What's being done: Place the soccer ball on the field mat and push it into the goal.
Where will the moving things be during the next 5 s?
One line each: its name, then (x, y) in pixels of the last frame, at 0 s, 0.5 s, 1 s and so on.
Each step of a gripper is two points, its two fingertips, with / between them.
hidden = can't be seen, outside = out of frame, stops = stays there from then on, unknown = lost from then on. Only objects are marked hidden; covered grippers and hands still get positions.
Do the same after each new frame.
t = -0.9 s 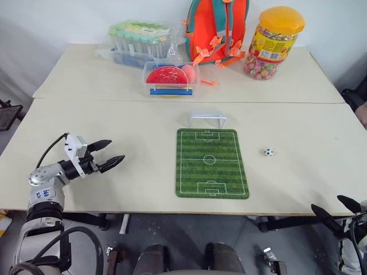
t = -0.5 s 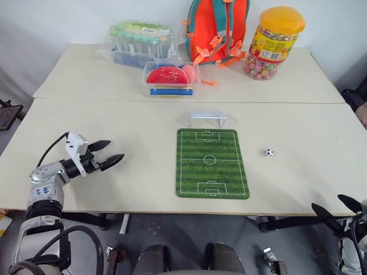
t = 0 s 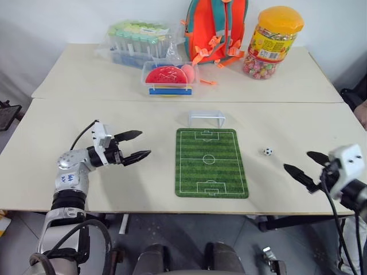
small black-and-white soccer ball: (269, 152) (269, 152) (265, 148) (228, 170) (208, 187) (211, 191) (211, 190) (210, 185) (208, 183) (212, 170) (216, 120)
left gripper: (143, 132)/(151, 151) (145, 139)/(153, 162) (143, 142)/(150, 164) (142, 148)/(147, 171) (138, 155)/(142, 180) (136, 158)/(140, 183) (137, 155)/(141, 181) (138, 154)/(142, 179) (136, 154)/(140, 179) (134, 156)/(136, 181) (139, 148)/(143, 172)
right gripper: (284, 164)/(307, 152) (260, 154)/(279, 144) (256, 150)/(265, 142) (221, 174)/(223, 165) (202, 192)/(203, 182) (204, 198)/(205, 181) (204, 200)/(204, 179) (205, 194)/(205, 170) (204, 195)/(205, 192) (207, 179)/(208, 176) (249, 98)/(251, 95)

